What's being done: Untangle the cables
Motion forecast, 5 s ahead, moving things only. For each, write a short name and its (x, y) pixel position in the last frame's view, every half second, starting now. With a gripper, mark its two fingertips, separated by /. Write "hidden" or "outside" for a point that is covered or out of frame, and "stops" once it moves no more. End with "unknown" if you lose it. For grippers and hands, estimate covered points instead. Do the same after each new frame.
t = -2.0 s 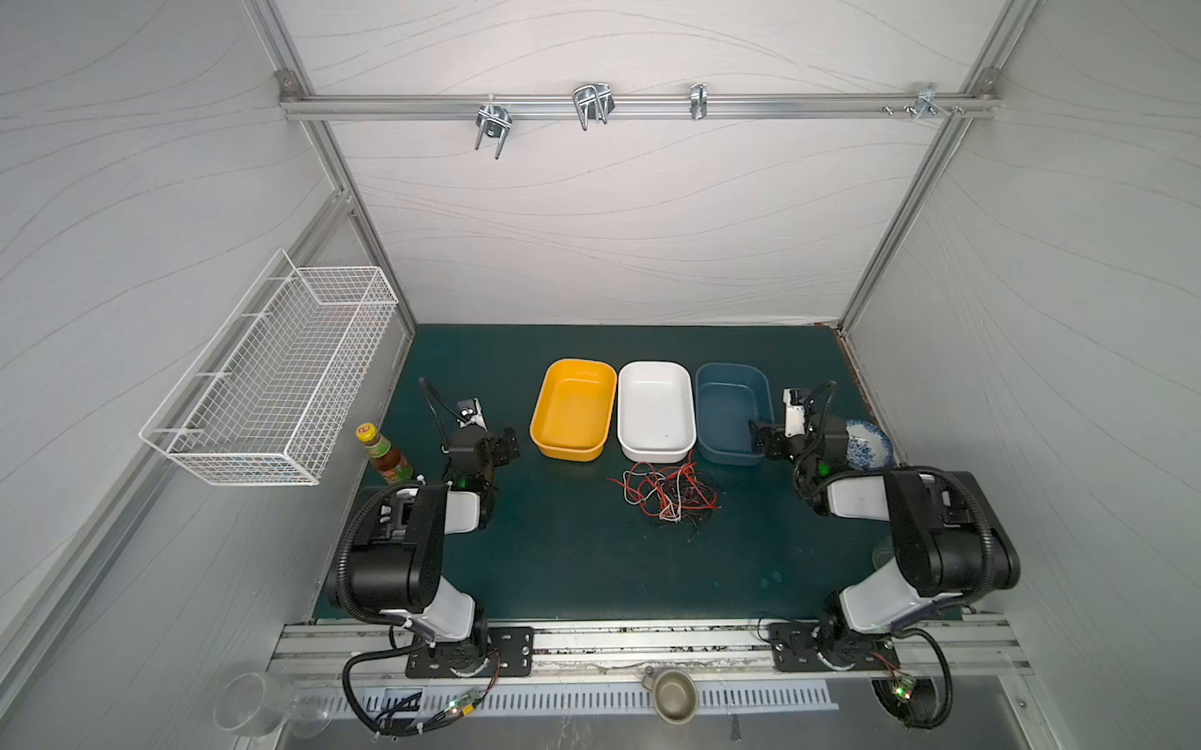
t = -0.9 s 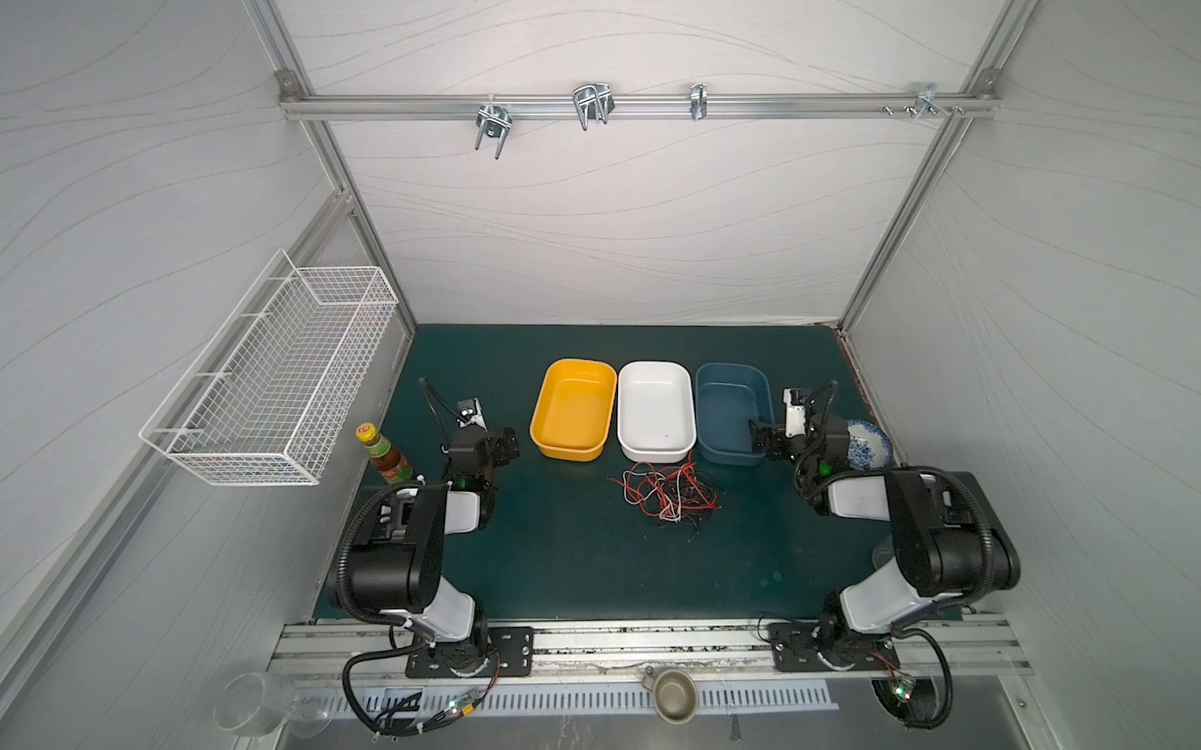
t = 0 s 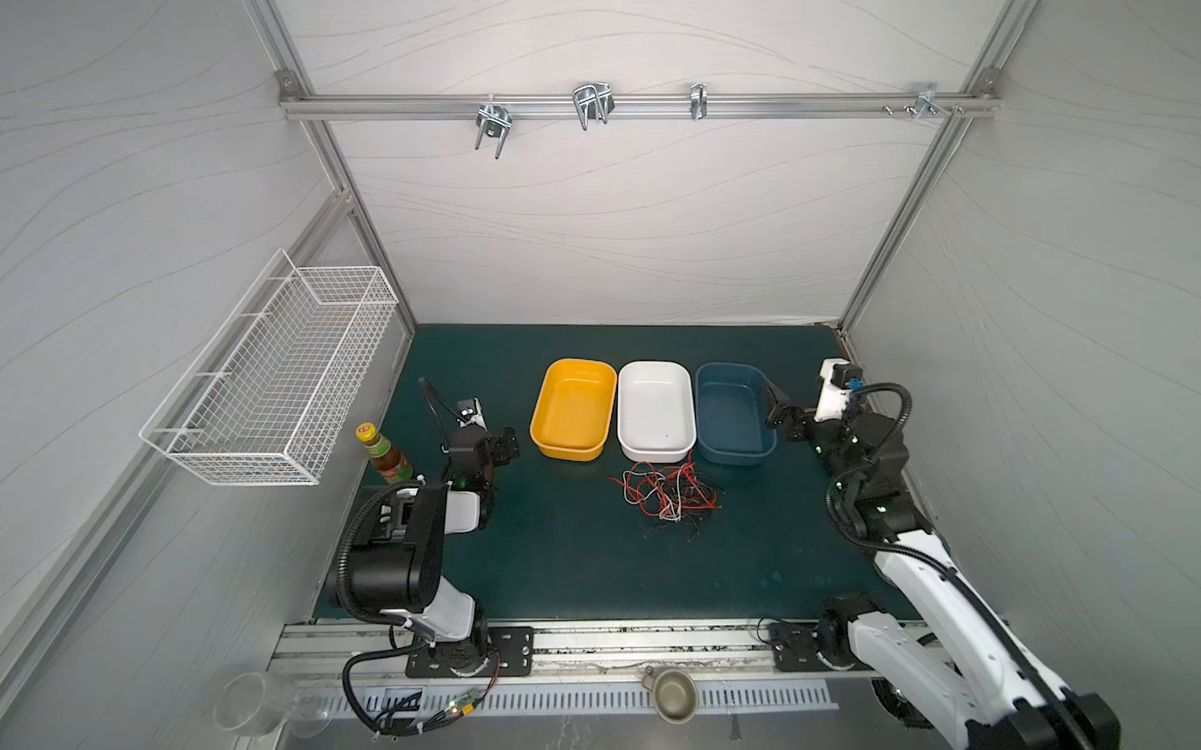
red cable: (664, 489) (664, 489) (664, 489) (664, 489) (664, 489) (664, 489) (664, 489) (664, 488) (663, 480) (666, 470) (666, 455)
left gripper: (512, 429)/(518, 452) (512, 429)/(518, 452) (497, 376)/(510, 410) (514, 422)/(529, 450) (550, 459)/(557, 491) (557, 469)/(561, 506) (563, 470)/(565, 506) stops
right gripper: (768, 384)/(768, 424) (760, 394)/(769, 433) (738, 439)/(754, 474) (706, 476)/(715, 512) (685, 472)/(691, 506) (685, 476)/(694, 508) (688, 482)/(694, 499) (687, 475)/(690, 483) (681, 455)/(682, 462) (673, 432)/(673, 439) (676, 405)/(676, 412)

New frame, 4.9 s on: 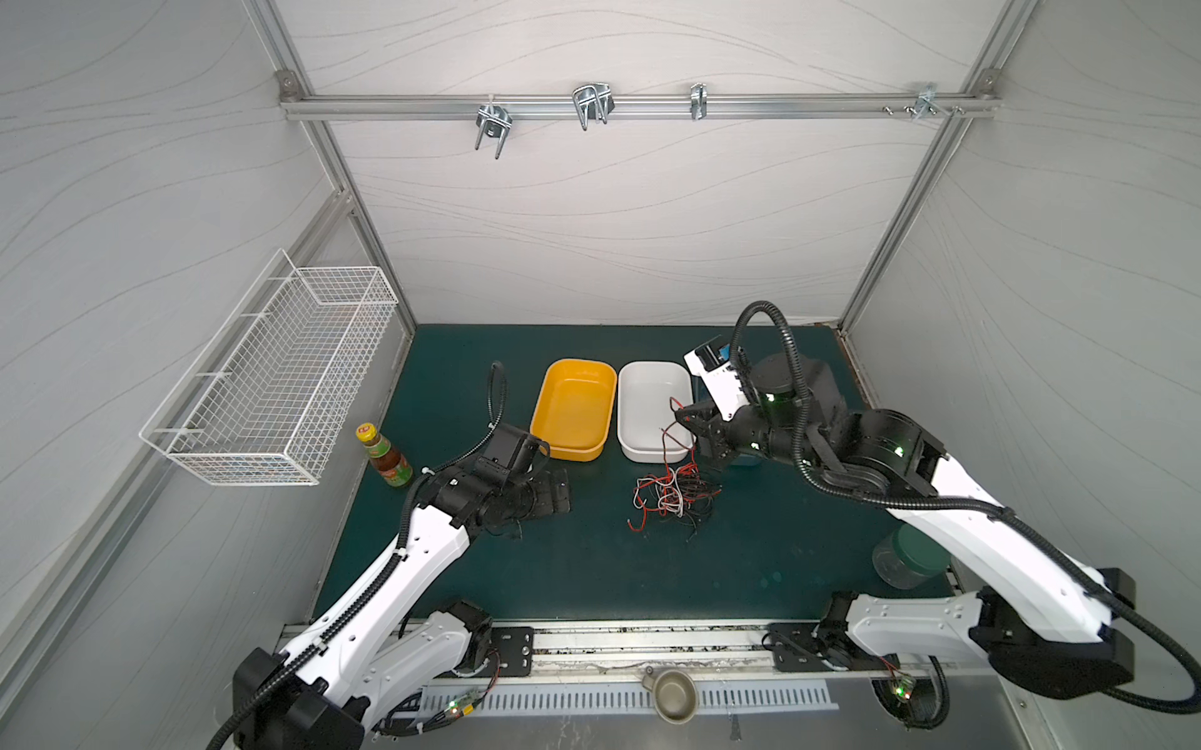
red cable: (666, 459) (664, 439) (646, 411) (629, 382) (584, 369) (574, 361) (562, 366) (563, 395) (568, 410) stops
left gripper: (569, 474)/(569, 510) (569, 474)/(570, 510) (564, 472)/(566, 510) (559, 471)/(561, 510) (531, 476)/(536, 513) stops
right gripper: (676, 411)/(676, 418) (676, 384)/(676, 390) (667, 354)/(667, 360) (659, 324)/(659, 330) (601, 316)/(602, 322) (576, 312)/(578, 317) (563, 314)/(565, 320) (566, 348)/(568, 354) (576, 386)/(579, 390) (579, 407)/(585, 411) (577, 415)/(588, 426)

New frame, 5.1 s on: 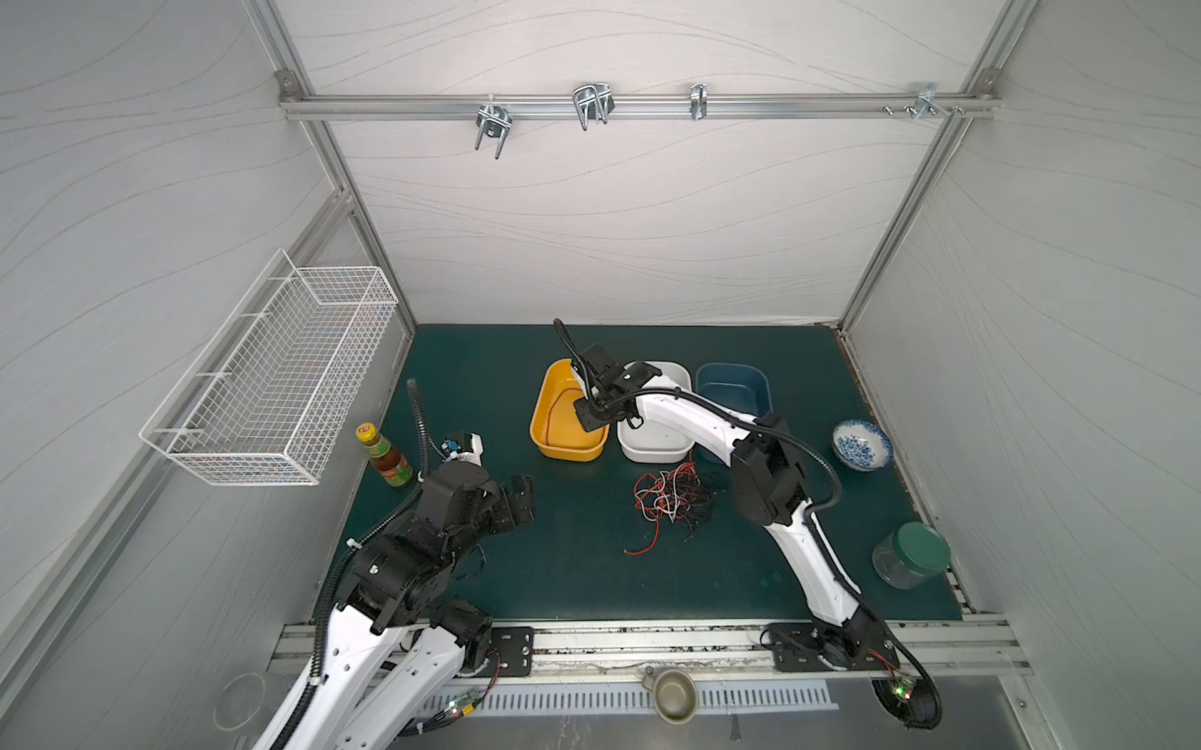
left gripper: (529, 478)/(533, 517) (531, 478)/(535, 519) (538, 477)/(540, 519) (574, 482)/(571, 525) (630, 498)/(620, 537) (663, 483)/(653, 518) (666, 482)/(653, 513) (665, 486)/(656, 507) (662, 490)/(657, 502) (659, 484)/(656, 492) (650, 464)/(647, 471)
right gripper: (576, 416)/(589, 429) (599, 430)/(613, 451) (632, 450)/(646, 480) (703, 481)/(717, 520) (763, 493)/(783, 540) (772, 491)/(789, 544) stops

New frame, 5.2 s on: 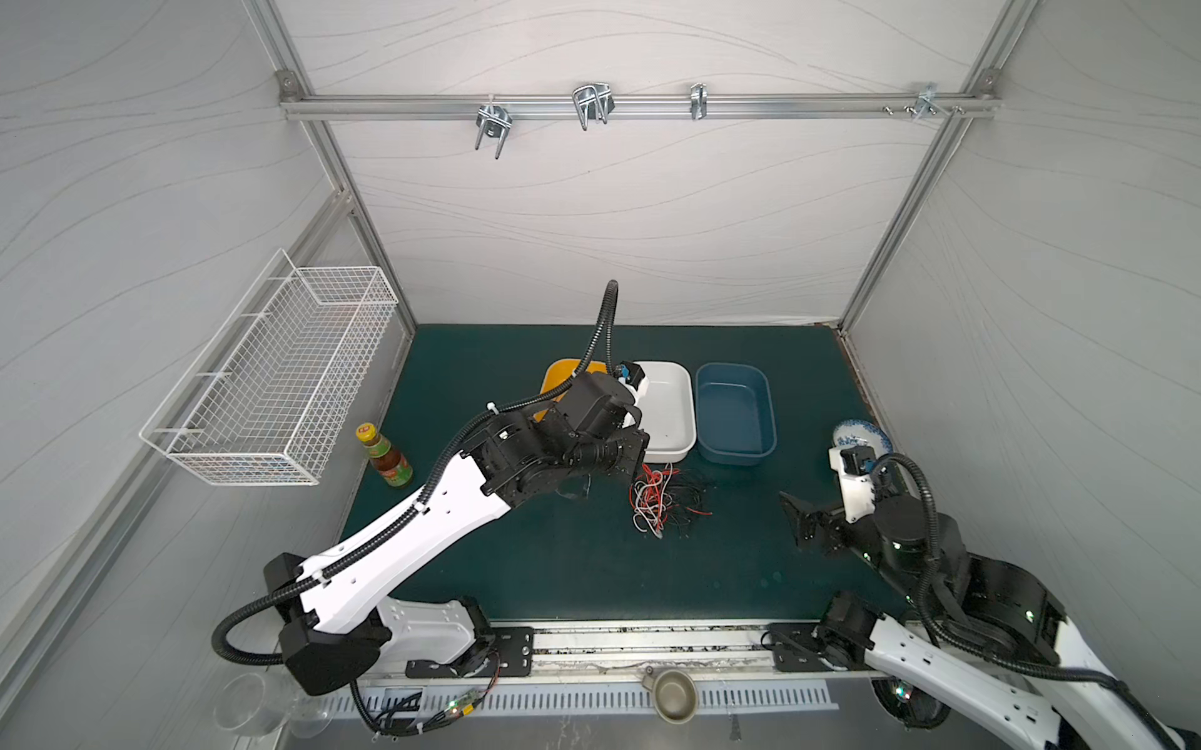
red cable: (651, 487) (646, 472) (639, 454) (632, 434) (624, 395) (598, 392) (581, 396) (578, 405) stops
left gripper: (646, 456)/(644, 463) (630, 435)/(628, 442) (615, 413)/(613, 420) (608, 387)/(606, 394) (594, 368)/(592, 375) (588, 378)/(588, 386) (573, 369)/(576, 374) (578, 369)/(581, 372) (588, 379)/(592, 382) (595, 394)/(599, 396) (594, 410)/(599, 412)
right gripper: (779, 491)/(796, 544) (779, 491)/(796, 544) (777, 493)/(795, 545) (762, 503)/(787, 554) (754, 505)/(781, 557) (753, 506)/(781, 557) (753, 506)/(781, 558) (756, 504)/(784, 558) (761, 501)/(789, 557) stops

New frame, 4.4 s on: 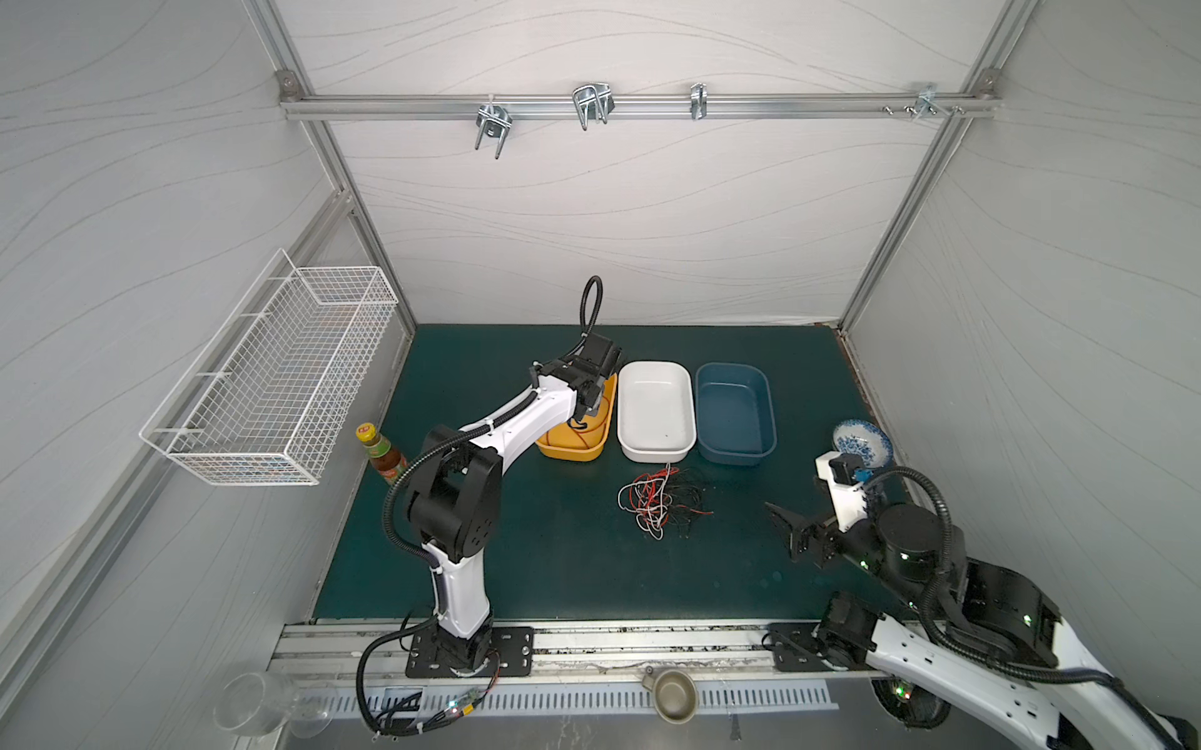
left gripper: (595, 392)/(599, 394) (594, 408)/(599, 409) (590, 419)/(601, 421) (584, 416)/(604, 421) (581, 406)/(605, 410) (571, 420)/(590, 433) (548, 471)/(548, 514) stops
right gripper: (764, 501)/(792, 557) (765, 502)/(792, 557) (766, 502)/(792, 557) (765, 502)/(792, 557) (762, 502)/(790, 557) (751, 501)/(779, 552) (728, 497)/(754, 538) (663, 508)/(676, 546) (659, 499)/(670, 536) (675, 482)/(681, 523) (679, 476)/(683, 516)

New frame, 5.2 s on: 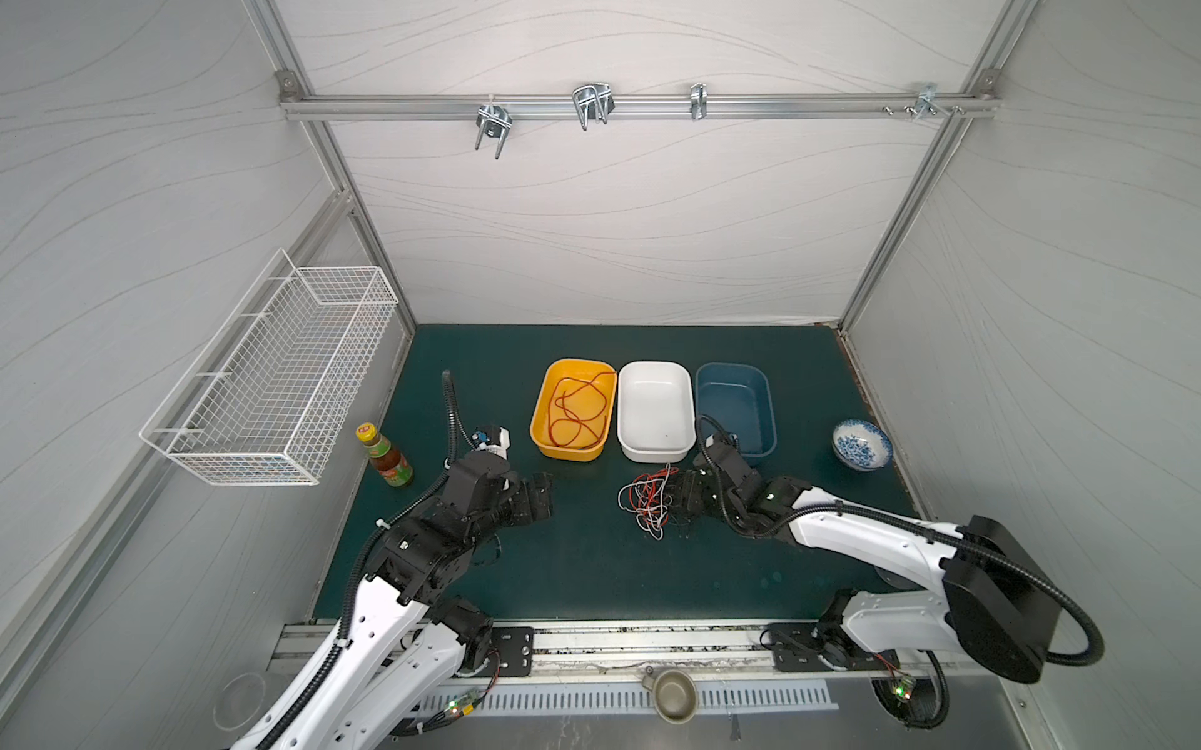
black cable: (685, 499) (685, 499) (685, 499) (684, 498) (680, 489) (674, 474) (663, 457) (652, 442) (654, 424) (671, 402) (666, 398)
right gripper: (677, 476)/(681, 516) (679, 476)/(683, 514) (678, 481)/(682, 507) (677, 486)/(680, 499) (676, 474)/(677, 482) (670, 452)/(672, 460) (660, 433)/(662, 441) (654, 419)/(656, 427) (663, 401)/(665, 408) (680, 377)/(682, 385) (669, 372)/(671, 380)

